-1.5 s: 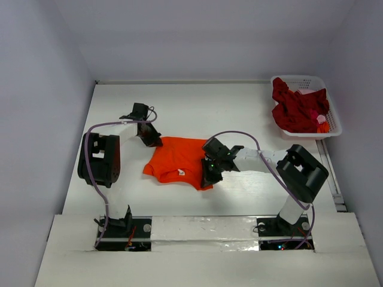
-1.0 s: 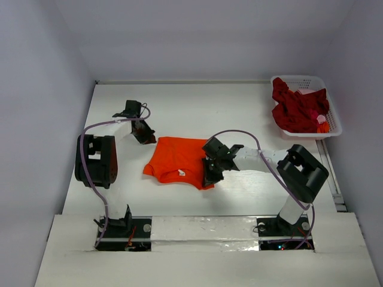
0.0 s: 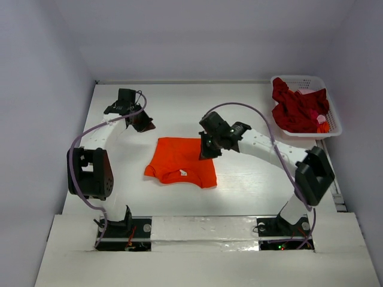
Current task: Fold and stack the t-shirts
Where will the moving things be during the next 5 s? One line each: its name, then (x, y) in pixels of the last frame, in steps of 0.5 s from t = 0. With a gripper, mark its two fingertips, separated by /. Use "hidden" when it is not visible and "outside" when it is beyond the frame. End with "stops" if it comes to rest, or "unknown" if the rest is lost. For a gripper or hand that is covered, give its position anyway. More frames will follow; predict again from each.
orange t-shirt: (182, 161) (182, 161) (182, 161) (182, 160) (183, 157) (183, 154) (184, 151) stops
robot's left gripper: (154, 127)/(155, 126) (163, 135)/(164, 134) (165, 138)/(166, 137) (164, 143)/(165, 142) (166, 142)/(167, 142) (169, 137)/(169, 136) (170, 132)/(171, 132) (170, 132)/(171, 132) (169, 132)/(170, 131) (157, 107)/(158, 107) (148, 144)/(149, 144)
robot's right gripper: (201, 158)/(201, 158) (201, 143)/(201, 143) (198, 142)/(198, 142) (201, 150)/(201, 150) (201, 152)/(201, 152) (207, 143)/(207, 143) (206, 138)/(206, 138) (210, 131)/(210, 131) (215, 130)/(215, 130) (215, 118)/(215, 118) (201, 147)/(201, 147)

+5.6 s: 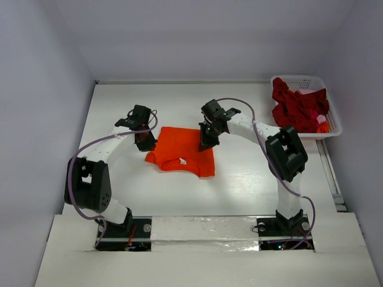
robot's left gripper: (153, 149)/(154, 148) (134, 134)/(151, 125) (117, 133)/(139, 122) (115, 130)/(138, 123) (113, 128)/(136, 121) (114, 132)/(136, 126) (113, 138)/(134, 133) (112, 141)/(134, 135) (109, 138)/(131, 131) (108, 131)/(129, 125) (108, 131)/(130, 124)
robot's right gripper: (199, 151)/(199, 151) (212, 131)/(213, 131) (240, 116)/(260, 116) (270, 111)/(292, 117) (287, 115)/(307, 124) (278, 113)/(298, 121) (282, 110)/(302, 118) (283, 109)/(303, 117) (291, 109)/(309, 121) (289, 111)/(309, 119) (275, 115)/(296, 118)

